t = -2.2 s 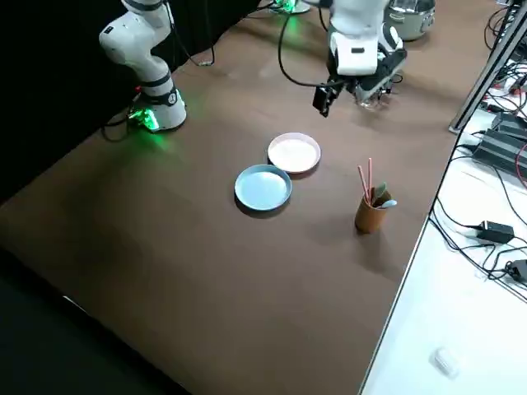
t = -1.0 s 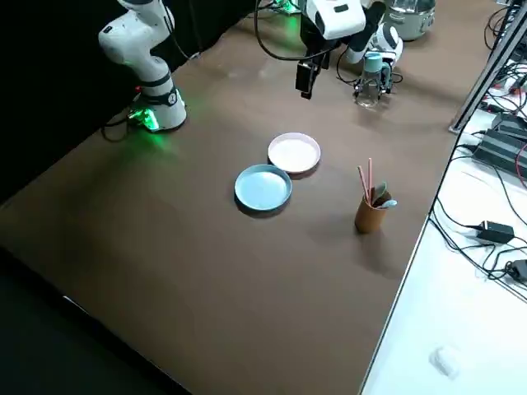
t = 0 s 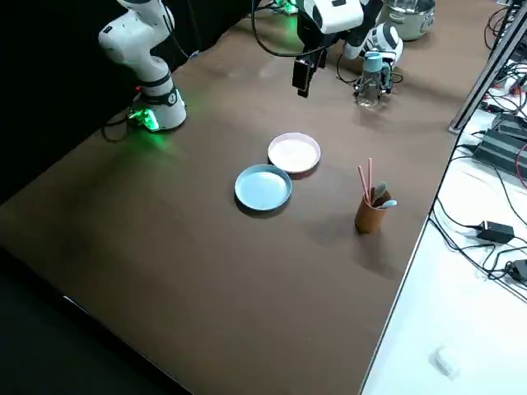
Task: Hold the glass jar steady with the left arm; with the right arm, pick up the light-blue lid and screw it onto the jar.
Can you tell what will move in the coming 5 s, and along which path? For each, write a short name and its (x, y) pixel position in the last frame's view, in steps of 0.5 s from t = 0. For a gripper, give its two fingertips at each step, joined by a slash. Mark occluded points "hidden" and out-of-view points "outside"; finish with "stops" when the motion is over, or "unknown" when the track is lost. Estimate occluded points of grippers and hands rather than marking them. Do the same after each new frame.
glass jar: (370, 84) (371, 83) (373, 82) (376, 79) (380, 75) (381, 74) stops
light-blue lid: (373, 62) (374, 60) (376, 57) (379, 55) (384, 50) (385, 50) (383, 53) (385, 54) (387, 54) stops
left gripper: (303, 96)/(322, 67) (303, 96)/(322, 67) (303, 95)/(322, 67) (303, 95)/(322, 67) (303, 95)/(322, 67) (303, 95)/(322, 67) (303, 95)/(322, 67) (303, 95)/(322, 68) (302, 78)/(321, 54) (294, 66)/(314, 43) (286, 64)/(306, 42)
right gripper: (357, 94)/(380, 96) (357, 93)/(380, 95) (359, 91)/(382, 93) (363, 88)/(385, 91) (365, 85)/(388, 87) (366, 83)/(388, 86) (366, 84)/(388, 86) (366, 85)/(389, 86) (367, 84)/(391, 86) (368, 82)/(392, 87) (373, 75)/(396, 84)

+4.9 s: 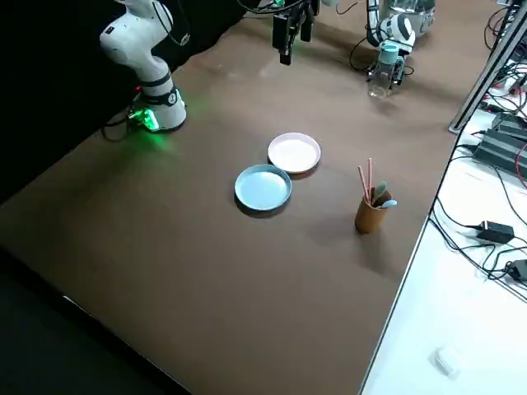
left gripper: (286, 64)/(306, 41) (286, 65)/(306, 43) (287, 66)/(306, 44) (288, 66)/(307, 44) (290, 66)/(308, 44) (291, 66)/(309, 44) (292, 67)/(310, 45) (292, 67)/(311, 45) (293, 67)/(312, 46) stops
right gripper: (368, 80)/(392, 88) (385, 63)/(407, 73) (402, 46)/(422, 57) (408, 30)/(426, 43) (408, 20)/(422, 34) outside outside outside outside outside outside

